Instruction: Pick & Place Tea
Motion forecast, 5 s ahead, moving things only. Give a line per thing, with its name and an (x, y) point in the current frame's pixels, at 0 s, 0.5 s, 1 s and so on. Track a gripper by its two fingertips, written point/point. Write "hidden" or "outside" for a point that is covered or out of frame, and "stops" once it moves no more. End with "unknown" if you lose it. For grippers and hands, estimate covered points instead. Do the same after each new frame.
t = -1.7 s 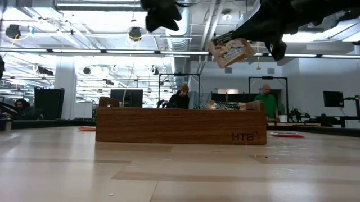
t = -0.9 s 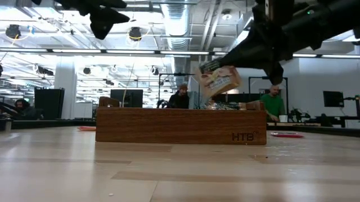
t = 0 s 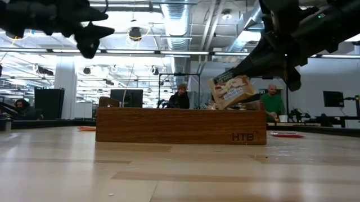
beige tea packet: (232, 89) (230, 92) (228, 95) (226, 99) (228, 108) (229, 114) stops
robot's left gripper: (115, 30)/(109, 18) (111, 31)/(105, 19) (110, 33)/(104, 20) (110, 34)/(104, 22) (110, 34)/(104, 22) (110, 35)/(104, 22) (110, 36)/(105, 22) (117, 43)/(116, 30) (129, 86)/(132, 80) (146, 95)/(149, 92) (140, 98)/(143, 95)
robot's right gripper: (234, 74)/(234, 74) (231, 76)/(231, 76) (227, 82)/(227, 82) (227, 86)/(227, 86) (225, 84)/(227, 88) (215, 63)/(217, 67) (210, 49)/(212, 52) (227, 52)/(229, 54) (252, 49)/(254, 52) (260, 33)/(261, 35) (258, 30)/(259, 33)

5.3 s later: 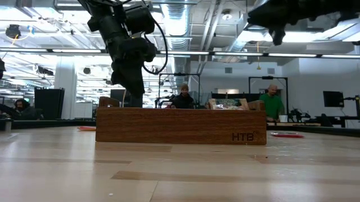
robot's left gripper: (140, 98)/(143, 94) (139, 105)/(142, 101) (140, 119)/(144, 116) (137, 125)/(141, 124) (141, 125)/(144, 124) (141, 126)/(144, 126) (137, 136)/(140, 137) (143, 133)/(145, 133) (144, 130)/(144, 130) (147, 112)/(147, 112) (150, 64)/(150, 64)
robot's right gripper: (248, 17)/(247, 21) (256, 16)/(255, 20) stops

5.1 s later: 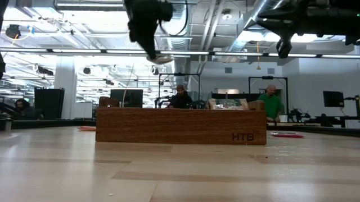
beige tea packet: (160, 59) (175, 47) (190, 35) (183, 40) (182, 41) (183, 42) (185, 42) (186, 44) (186, 44) (191, 45) (205, 49)
robot's left gripper: (154, 58)/(154, 58) (175, 39)/(175, 39) (183, 34)/(183, 34) (177, 38)/(177, 38) (176, 38)/(176, 38) (176, 38)/(176, 38) (178, 36)/(178, 36) (178, 36)/(178, 36) (177, 36)/(178, 36) (164, 42)/(164, 45) (120, 68)/(122, 70)
robot's right gripper: (257, 18)/(255, 23) (246, 26)/(245, 31) (232, 16)/(231, 21) (202, 19)/(202, 28) (188, 26)/(190, 36) (187, 30)/(189, 40) (187, 30)/(188, 36) (187, 32)/(187, 33) (187, 34)/(187, 34) (188, 35)/(188, 35) (206, 36)/(206, 36)

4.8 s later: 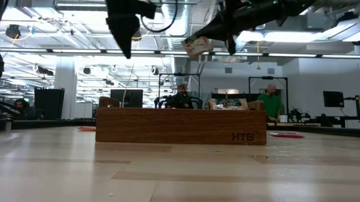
beige tea packet: (197, 45) (216, 54) (226, 50) (234, 51) (229, 73) (225, 95) (231, 100) (228, 97) (229, 97) (229, 100) (229, 102)
robot's left gripper: (126, 56)/(127, 59) (119, 77)/(121, 74) (111, 57)/(114, 48) (103, 50)/(103, 40) (101, 51)/(100, 39) (100, 50)/(98, 38) stops
robot's right gripper: (197, 35)/(197, 35) (213, 41)/(213, 41) (226, 19)/(226, 19) (235, 43)/(235, 43) (229, 78)/(229, 78) (226, 81)/(226, 81) (231, 89)/(231, 89) (230, 85)/(230, 85) (230, 86)/(230, 86) (229, 83)/(231, 87) (230, 68)/(231, 72)

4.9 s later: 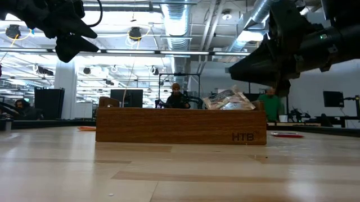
beige tea packet: (229, 102) (229, 102) (229, 102) (228, 105) (228, 109) (227, 111) (227, 112) (224, 112) stops
robot's right gripper: (229, 72)/(231, 77) (227, 86)/(228, 87) (237, 83)/(237, 83) (234, 105)/(234, 105) (234, 106)/(234, 106) (235, 110)/(235, 110) (227, 92)/(227, 92) (223, 116)/(223, 116) (217, 97)/(217, 97) (246, 60)/(246, 60) (281, 55)/(281, 55)

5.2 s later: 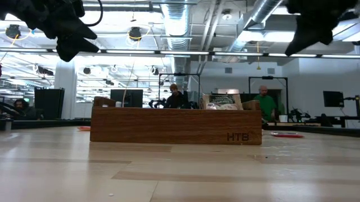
red tea packet: (287, 135) (287, 135) (287, 135) (287, 135) (287, 134) (287, 134) (286, 134) (287, 134) (288, 134) (290, 126) (270, 86)
robot's left gripper: (100, 49)/(97, 38) (102, 45)/(100, 33) (102, 47)/(102, 34) (105, 58)/(107, 48) (106, 70)/(108, 60) (106, 70)/(109, 61) (106, 70)/(109, 61) (106, 70)/(109, 61) (106, 70)/(109, 61) (108, 67)/(110, 58) (120, 44)/(122, 31)
robot's right gripper: (286, 56)/(286, 56) (292, 73)/(292, 74) (285, 88)/(290, 92) (286, 116)/(290, 116) (282, 122)/(284, 121) (286, 133)/(290, 132) (289, 139)/(291, 138) (289, 139)/(291, 139) (293, 138)/(293, 138) (294, 118)/(294, 118) (281, 78)/(281, 78)

